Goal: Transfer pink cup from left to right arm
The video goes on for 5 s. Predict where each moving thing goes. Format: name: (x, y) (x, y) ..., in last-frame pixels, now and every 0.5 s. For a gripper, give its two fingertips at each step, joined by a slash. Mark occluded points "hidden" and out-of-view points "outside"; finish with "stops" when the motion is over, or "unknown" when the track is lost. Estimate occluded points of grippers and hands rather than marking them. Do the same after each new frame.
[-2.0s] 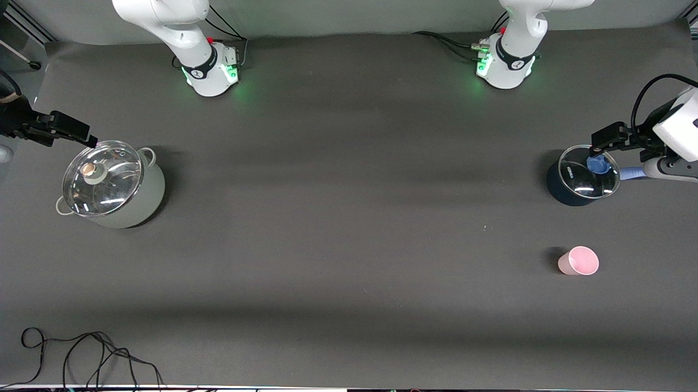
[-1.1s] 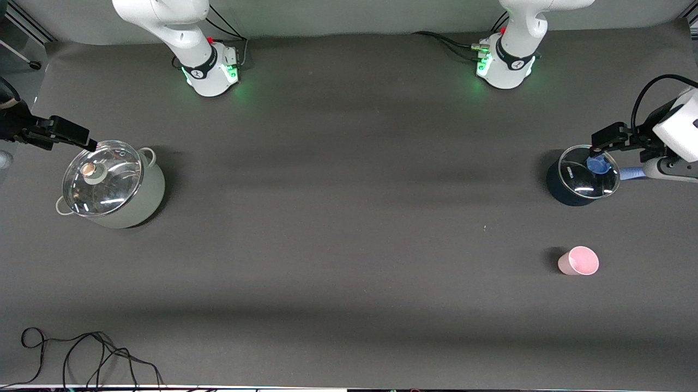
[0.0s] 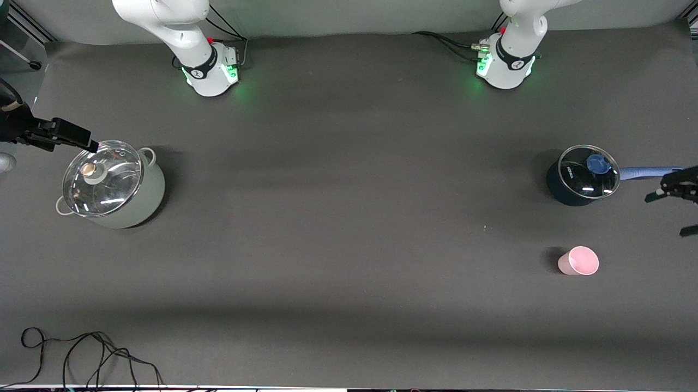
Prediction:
pink cup: (579, 261) (579, 261) (579, 261) (579, 261) (579, 261) (579, 261) (576, 263) (575, 263) (574, 262) (556, 268) (528, 279)
robot's left gripper: (647, 200)/(680, 231) (653, 225)/(676, 260) (620, 238)/(636, 272) (601, 245)/(617, 276) (595, 246)/(612, 276) (583, 252)/(600, 281) (569, 257)/(584, 286) (563, 255)/(578, 284) (557, 254)/(569, 280) (560, 260)/(569, 280) (550, 283)/(561, 306)
robot's right gripper: (55, 147)/(95, 149) (59, 150)/(98, 152) (62, 153)/(101, 155) (62, 154)/(101, 155) (62, 154)/(101, 156) (62, 154)/(102, 156) (62, 154)/(102, 156) (62, 154)/(102, 156) (64, 154)/(103, 156) stops

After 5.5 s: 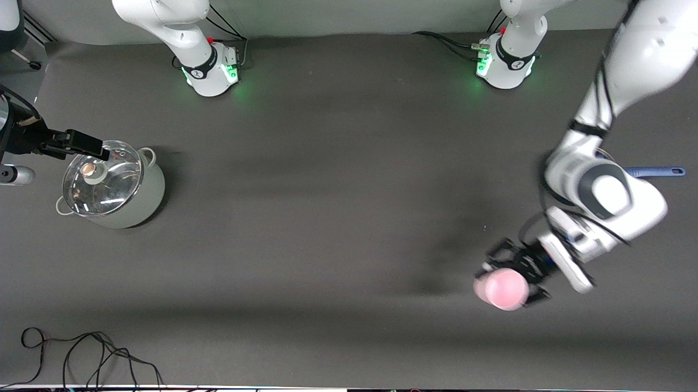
pink cup: (502, 289) (415, 207) (367, 152) (355, 140) stops
robot's left gripper: (479, 282)/(495, 306) (391, 203)/(410, 225) (353, 153)/(371, 173) (342, 140)/(359, 161) stops
robot's right gripper: (67, 155)/(106, 156) (67, 157)/(106, 159) (61, 157)/(100, 160) (89, 153)/(121, 163) (140, 129)/(165, 151) (225, 111)/(243, 144) (297, 107)/(310, 143) (328, 98)/(339, 134) (350, 112)/(362, 146) (351, 114)/(362, 146) (346, 116)/(356, 145)

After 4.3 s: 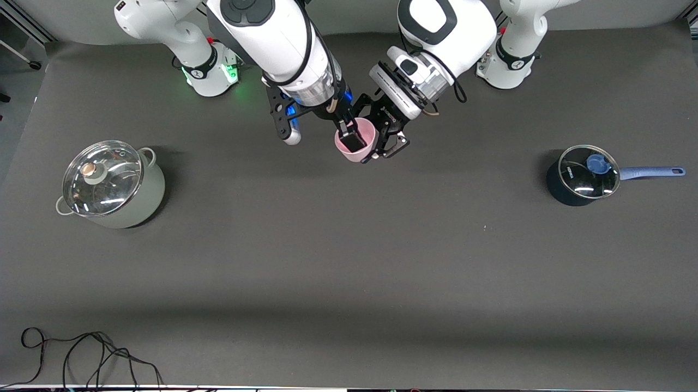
pink cup: (356, 139) (356, 140) (356, 140) (349, 141) (321, 143) (292, 145) (212, 168) (165, 196) (173, 219) (185, 240) (189, 240)
robot's left gripper: (342, 141)/(360, 162) (343, 142)/(360, 162) (344, 143)/(362, 163) (343, 142)/(360, 162) (342, 136)/(366, 164) (347, 141)/(374, 170) (411, 203)/(443, 229) (454, 232)/(485, 258) (468, 234)/(495, 263) (496, 223)/(512, 255) (527, 195)/(540, 225)
robot's right gripper: (350, 113)/(362, 146) (347, 115)/(358, 146) (348, 125)/(353, 139) (349, 131)/(350, 134) (337, 132)/(338, 133) (290, 136)/(291, 137) (205, 161)/(206, 162) (150, 194)/(152, 195) (155, 229)/(157, 229) (175, 241)/(176, 241) (179, 239)/(181, 240)

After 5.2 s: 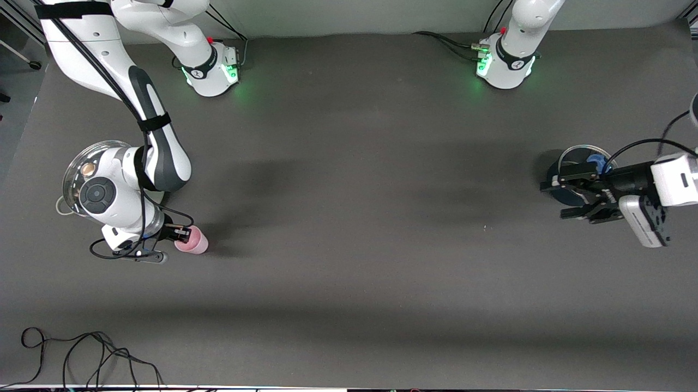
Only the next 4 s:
robot's left gripper: (541, 188)/(560, 214) (578, 178)/(612, 198) (602, 168)/(647, 176) (594, 165)/(642, 169) (595, 171)/(640, 174) (593, 163)/(640, 167) stops
robot's right gripper: (174, 239)/(185, 240) (153, 234)/(183, 238) (111, 209)/(145, 214) (57, 167)/(99, 172) (60, 164)/(102, 170) (56, 160)/(98, 166) (49, 152)/(90, 159) (50, 145)/(88, 150) (50, 141)/(88, 146)

